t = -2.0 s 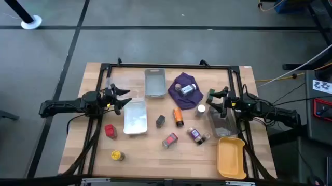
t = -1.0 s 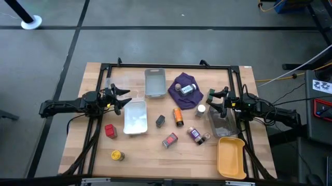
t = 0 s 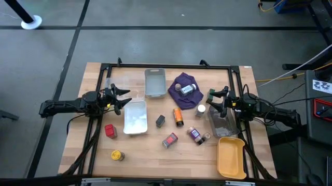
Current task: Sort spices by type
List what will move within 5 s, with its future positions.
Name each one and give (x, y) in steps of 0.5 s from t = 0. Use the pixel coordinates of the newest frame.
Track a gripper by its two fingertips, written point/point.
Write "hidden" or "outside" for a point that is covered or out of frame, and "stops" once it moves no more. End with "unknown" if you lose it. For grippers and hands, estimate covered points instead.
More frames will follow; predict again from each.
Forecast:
robot's right gripper: (208, 102)/(210, 93) (209, 101)/(210, 93) (210, 98)/(212, 89) (210, 94)/(214, 85) (218, 88)/(220, 78) (226, 87)/(222, 78) (219, 91)/(214, 83) (217, 93)/(211, 86) (214, 96)/(208, 90) (213, 99)/(207, 93) (211, 100)/(206, 94)

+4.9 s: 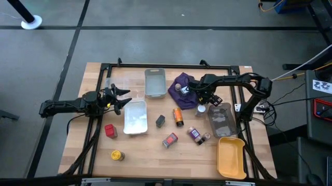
dark green spice container: hidden hidden hidden hidden (169, 76) (162, 77) (161, 78) (160, 79) (160, 80) (160, 80) (158, 77)
robot's left gripper: (130, 92)/(132, 99) (130, 92)/(132, 99) (130, 91)/(132, 98) (130, 91)/(131, 97) (126, 85)/(127, 92) (135, 74)/(138, 83) (155, 72)/(157, 80) (158, 74)/(160, 82) (159, 78)/(160, 83) (158, 79)/(159, 82) (156, 76)/(157, 79)
robot's right gripper: (212, 100)/(206, 94) (209, 97)/(208, 95) (209, 96)/(208, 93) (201, 82)/(200, 79) (171, 78)/(171, 74) (164, 79)/(164, 75) (162, 81)/(162, 77) (160, 81)/(160, 78) (160, 81)/(160, 78) (160, 82)/(160, 78) (164, 77)/(165, 69)

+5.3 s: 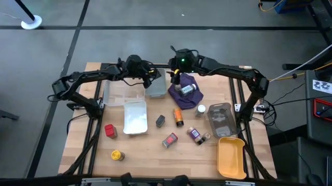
robot's left gripper: (153, 73)/(155, 76) (152, 77)/(153, 80) (151, 77)/(154, 81) (150, 70)/(153, 75) (160, 90)/(161, 96) (161, 110)/(163, 116) (161, 115)/(164, 121) (159, 116)/(162, 122) (160, 119)/(163, 125) (161, 117)/(162, 120) (160, 92)/(161, 95)
robot's right gripper: (167, 71)/(169, 63) (169, 68)/(171, 60) (168, 70)/(170, 63) (174, 68)/(176, 60) (188, 68)/(191, 60) (189, 71)/(192, 63) stops

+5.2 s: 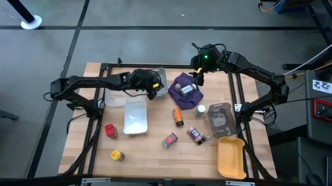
robot's left gripper: (156, 83)/(158, 86) (153, 84)/(155, 87) (153, 87)/(154, 90) (152, 88)/(154, 91) (153, 88)/(154, 91) (155, 86)/(157, 89) (154, 83)/(158, 89) (154, 77)/(157, 83) stops
robot's right gripper: (189, 73)/(191, 65) (189, 73)/(191, 65) (189, 73)/(191, 65) (189, 73)/(192, 65) (189, 73)/(192, 65) (189, 73)/(192, 65) (192, 75)/(194, 67) (199, 90)/(202, 84) (200, 102)/(203, 95) (201, 112)/(204, 104) (200, 112)/(203, 104)

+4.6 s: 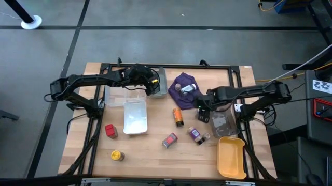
robot's right gripper: (201, 112)/(204, 105) (200, 112)/(203, 104) (200, 112)/(203, 105) (199, 112)/(201, 106) (201, 114)/(203, 108) (206, 111)/(208, 105) (217, 112)/(221, 106) (222, 116)/(227, 111) (217, 120)/(222, 115) (219, 126)/(225, 119) (226, 123)/(232, 116)

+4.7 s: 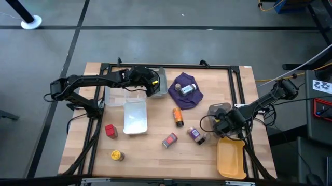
robot's left gripper: (154, 77)/(157, 84) (154, 77)/(157, 84) (154, 77)/(158, 84) (154, 77)/(158, 84) (154, 77)/(158, 84) (154, 77)/(157, 84) (154, 77)/(157, 84) (154, 77)/(157, 84) (160, 81)/(162, 88) (162, 84)/(164, 91) (161, 84)/(163, 92)
robot's right gripper: (222, 127)/(227, 121) (221, 119)/(226, 111) (209, 105)/(214, 96) (198, 94)/(200, 84) (196, 88)/(195, 79) (195, 89)/(193, 81) (195, 92)/(193, 84) (196, 90)/(195, 84) (196, 84)/(196, 79) (194, 80)/(194, 80) (191, 81)/(193, 78)

